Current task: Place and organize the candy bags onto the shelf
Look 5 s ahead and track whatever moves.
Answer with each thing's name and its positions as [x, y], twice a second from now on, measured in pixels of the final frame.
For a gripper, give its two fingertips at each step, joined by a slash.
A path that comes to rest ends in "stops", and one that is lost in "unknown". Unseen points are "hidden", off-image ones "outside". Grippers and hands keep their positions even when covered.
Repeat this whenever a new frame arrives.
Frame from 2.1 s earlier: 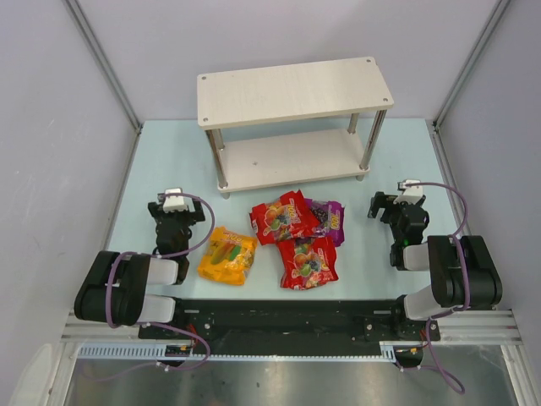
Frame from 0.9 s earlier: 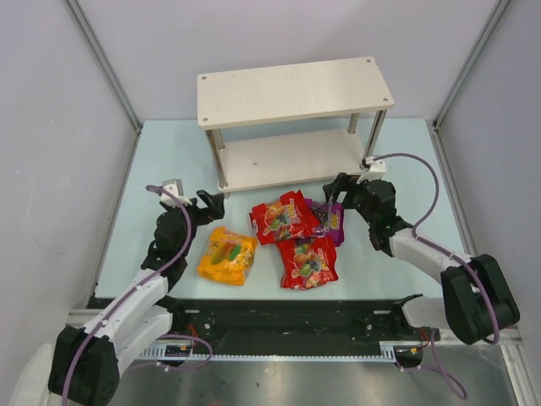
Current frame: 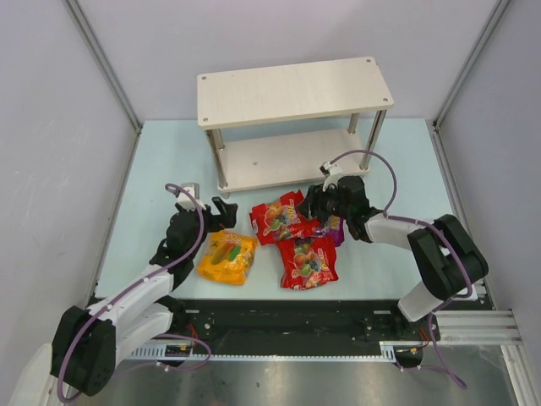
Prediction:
red candy bag: [282, 217] [286, 216] [302, 202] [318, 186] [303, 196] [286, 210] [279, 217] [279, 217] [279, 217] [278, 216] [275, 223]
robot's left gripper: [211, 207]/[235, 204] [210, 208]/[234, 205] [209, 210]/[233, 207] [208, 208]/[233, 205] [204, 209]/[228, 205] [200, 212]/[225, 206] [206, 216]/[231, 212] [212, 216]/[236, 212] [213, 214]/[237, 210] stops
robot's right gripper: [296, 208]/[308, 204] [301, 204]/[301, 204] [314, 185]/[314, 185] [334, 170]/[334, 170] [282, 199]/[282, 199] [260, 241]/[276, 218] [307, 182]/[328, 178] [298, 197]/[310, 193] [303, 203]/[312, 200] [304, 203]/[304, 203] [304, 204]/[304, 204]

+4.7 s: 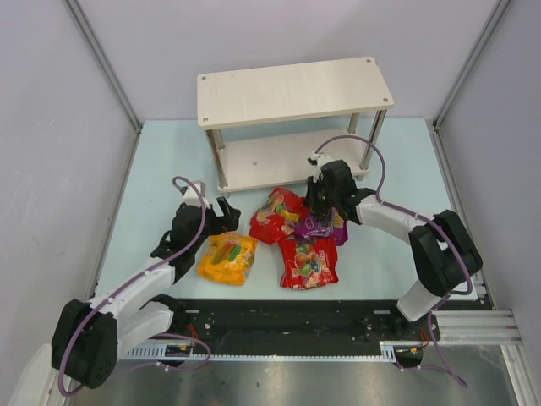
red candy bag: [278, 216] [274, 226] [273, 229] [276, 228] [277, 228] [276, 231] stops
robot's left gripper: [215, 214]/[238, 211] [216, 211]/[239, 208] [215, 213]/[239, 210] [229, 221]/[252, 221] [258, 247]/[270, 248] [257, 256]/[263, 256] [248, 243]/[254, 242] [236, 227]/[245, 224] [239, 219]/[263, 215] stops
robot's right gripper: [304, 203]/[304, 203] [294, 225]/[294, 225] [273, 255]/[286, 247] [301, 201]/[318, 200] [293, 202]/[301, 202] [293, 211]/[294, 211] [281, 231]/[283, 230] [294, 221]/[305, 216] [295, 217]/[308, 216] [300, 208]/[320, 208] [306, 202]/[327, 202]

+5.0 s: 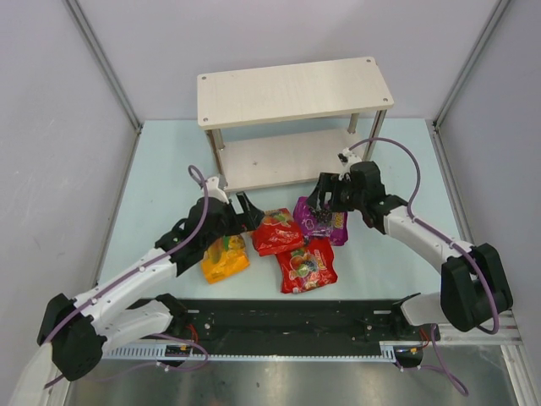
robot's left gripper: [238, 217]/[262, 213] [246, 210]/[270, 205] [244, 216]/[269, 211] [240, 220]/[264, 215] [240, 226]/[264, 220] [241, 226]/[265, 220] [245, 225]/[268, 218] [246, 226]/[269, 219] [246, 228]/[268, 220] [248, 231]/[270, 223] [250, 237]/[272, 229]
robot's right gripper: [306, 202]/[327, 202] [289, 214]/[305, 214] [283, 227]/[284, 227] [284, 218]/[284, 218] [289, 227]/[306, 221] [300, 206]/[317, 206] [297, 210]/[313, 209] [286, 213]/[302, 213] [281, 211]/[298, 209] [274, 226]/[290, 225] [275, 231]/[293, 228]

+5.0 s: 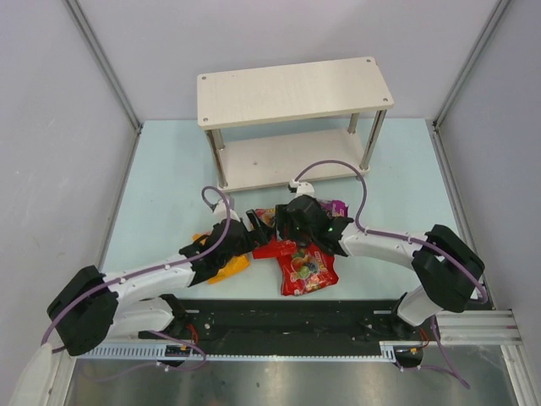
red candy bag: [273, 233] [273, 233] [276, 231] [274, 210] [272, 181] [270, 165] [269, 157] [268, 156] [261, 155] [256, 154] [256, 156]
robot's left gripper: [250, 237]/[272, 229] [256, 240]/[275, 233] [268, 237]/[268, 237] [269, 220]/[269, 220] [266, 190]/[266, 190] [262, 173]/[262, 173] [257, 164]/[263, 164] [249, 169]/[262, 168] [234, 178]/[249, 176] [221, 186]/[236, 183] [216, 189]/[232, 186]
robot's right gripper: [275, 230]/[293, 228] [278, 231]/[288, 230] [283, 230]/[283, 230] [285, 212]/[285, 212] [285, 184]/[285, 184] [280, 168]/[280, 168] [279, 157]/[279, 157] [279, 155]/[279, 155] [273, 155]/[273, 155] [266, 154]/[266, 154] [260, 156]/[272, 155]

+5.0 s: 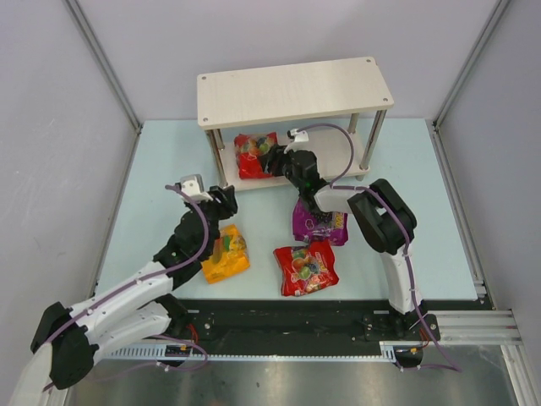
red candy bag: [307, 268] [307, 268] [307, 268] [306, 268] [304, 269] [305, 264] [308, 256] [295, 263] [269, 280] [267, 287] [268, 287]
robot's left gripper: [216, 189]/[231, 186] [209, 193]/[225, 189] [233, 208]/[252, 207] [255, 232]/[273, 233] [257, 233]/[275, 234] [247, 234]/[265, 233] [243, 234]/[261, 233] [234, 233]/[252, 232] [228, 236]/[248, 234] stops
robot's right gripper: [260, 157]/[273, 156] [262, 154]/[278, 152] [291, 204]/[308, 201] [321, 242]/[339, 243] [323, 257]/[333, 259] [323, 248]/[323, 248] [321, 238]/[321, 238] [288, 251]/[288, 251] [259, 289]/[267, 277] [279, 256]/[293, 246] [280, 270]/[295, 256]

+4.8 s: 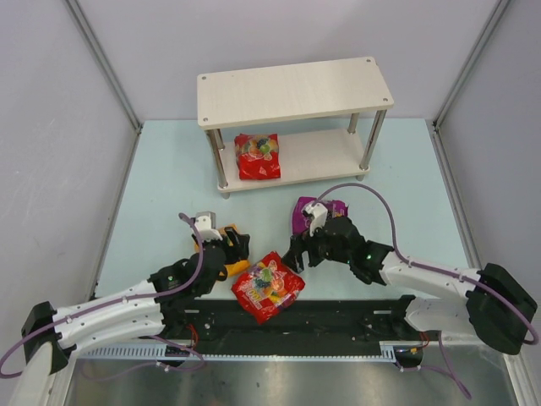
red candy bag: [268, 287] [268, 287] [269, 285] [281, 264] [286, 240] [276, 248] [281, 251] [281, 252] [282, 254] [288, 245] [303, 214]
robot's right gripper: [281, 260]/[299, 248] [276, 276]/[289, 261] [278, 270]/[278, 270] [293, 246]/[293, 246] [298, 231]/[298, 231] [269, 250]/[288, 247] [287, 213]/[305, 209] [279, 239]/[291, 231] [282, 246]/[292, 239] [287, 242]/[287, 242] [310, 200]/[310, 200]

